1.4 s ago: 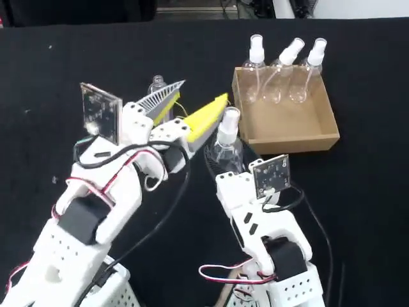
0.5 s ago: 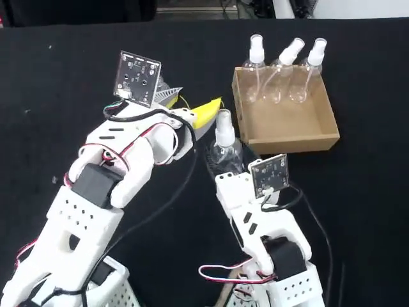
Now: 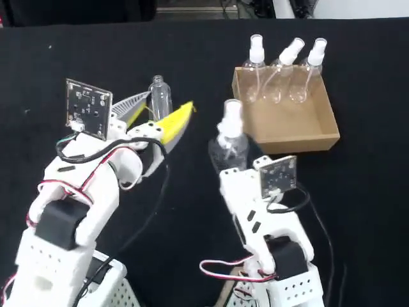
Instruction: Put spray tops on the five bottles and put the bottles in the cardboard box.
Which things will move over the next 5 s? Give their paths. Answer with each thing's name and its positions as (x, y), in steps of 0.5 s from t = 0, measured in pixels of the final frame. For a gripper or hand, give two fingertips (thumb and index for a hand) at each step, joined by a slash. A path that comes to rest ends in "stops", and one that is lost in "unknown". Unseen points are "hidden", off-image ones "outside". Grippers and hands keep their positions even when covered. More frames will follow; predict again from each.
clear bottle with white spray top: (231, 139) (288, 137) (344, 135) (401, 132) (398, 143) (397, 154) (400, 163) (401, 167) stops
left gripper: (151, 91)/(192, 102) (153, 110)/(191, 118) (155, 128)/(190, 135) (157, 146)/(189, 151) stops
right gripper: (210, 141)/(247, 134) (269, 134)/(301, 136) (327, 127)/(355, 138) (385, 120)/(408, 139) (383, 132)/(407, 153) (384, 143)/(407, 165) (389, 148)/(408, 173) (391, 150)/(408, 176) stops

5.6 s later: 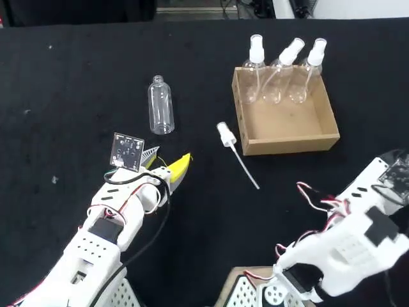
clear bottle with white spray top: (403, 167) (404, 171) (405, 173) (406, 173) hidden hidden (406, 160) (406, 159) stops
right gripper: (394, 150)/(408, 176) (400, 156)/(408, 182) (401, 160)/(408, 185) (399, 159)/(408, 183) (404, 152)/(408, 177) (400, 155)/(408, 178) (396, 148)/(408, 171) (397, 148)/(408, 171) (398, 147)/(408, 169) (394, 148)/(408, 169) (389, 145)/(408, 168)

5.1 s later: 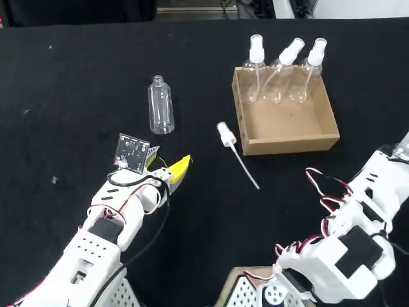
clear bottle with white spray top: (405, 157) (406, 157) (406, 158) (406, 159) (406, 159) (406, 159) (406, 159) hidden (340, 100) (280, 87) (270, 93)
right gripper: (389, 145)/(408, 168) (393, 147)/(408, 169) (395, 148)/(408, 170) (397, 149)/(408, 171) (397, 149)/(408, 171) (398, 149)/(408, 171) (402, 147)/(408, 170) (389, 130)/(401, 151) (321, 98)/(353, 110) (260, 86)/(293, 90) (253, 90)/(282, 95)

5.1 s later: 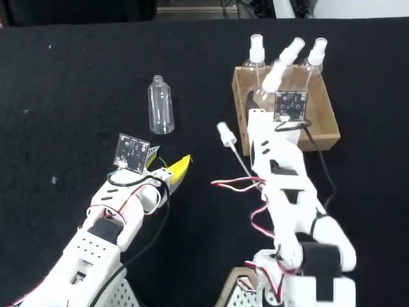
clear bottle with white spray top: (268, 95) (264, 102) (263, 105) (262, 105) (261, 106) (263, 108) stops
left gripper: (160, 146)/(190, 155) (160, 146)/(190, 155) (160, 146)/(190, 155) (160, 146)/(190, 155) (160, 146)/(190, 155) (160, 146)/(190, 155) (158, 145)/(189, 154) (151, 144)/(182, 150) (140, 138)/(172, 143) (112, 119)/(146, 114) (135, 105)/(173, 103)
right gripper: (251, 91)/(280, 96) (248, 98)/(275, 102) (247, 101)/(274, 105) (246, 101)/(274, 104) (244, 102)/(274, 103) (245, 108)/(276, 108) (249, 111)/(285, 109) (256, 118)/(296, 117) (241, 136)/(280, 129) (202, 156)/(239, 136) (201, 158)/(236, 137)

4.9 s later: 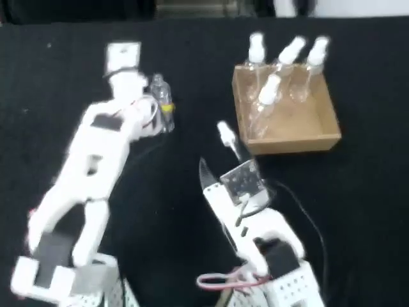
clear bottle without top: (160, 106) (160, 106) (159, 106) (151, 109) (147, 128) (155, 159) (151, 159) (152, 160) (168, 163) (186, 168) (179, 168)
left gripper: (135, 107)/(174, 106) (135, 93)/(167, 91) (135, 97)/(176, 94) (138, 111)/(173, 113) (137, 125)/(161, 129) (145, 157)/(169, 162) (141, 157)/(169, 164) (108, 146)/(142, 147) (119, 157)/(150, 159) (131, 167)/(162, 170) (121, 165)/(153, 164)
human hand: outside outside (116, 300)/(141, 297) (118, 306)/(138, 306) outside outside outside outside outside outside outside

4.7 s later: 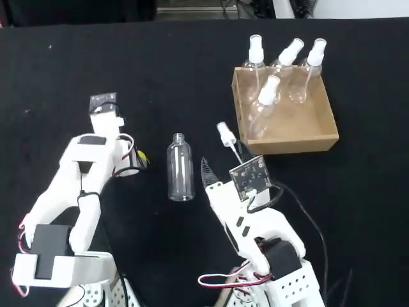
clear bottle without top: (180, 168) (178, 169) (175, 169) (174, 169) (172, 169) (172, 169) (172, 169) (173, 173) (183, 186) (258, 195) (334, 201)
left gripper: (117, 164)/(149, 162) (125, 166)/(156, 166) (133, 169)/(163, 170) (122, 166)/(155, 166) (99, 157)/(135, 156) (81, 150)/(117, 147) stops
right gripper: (203, 157)/(238, 139) (193, 161)/(228, 146) (183, 166)/(217, 153) (179, 168)/(213, 154) (171, 166)/(205, 154) (162, 166)/(196, 155) (158, 173)/(191, 160) (159, 178)/(186, 166) (170, 188)/(191, 175) (244, 195)/(266, 184) (321, 199)/(344, 193)

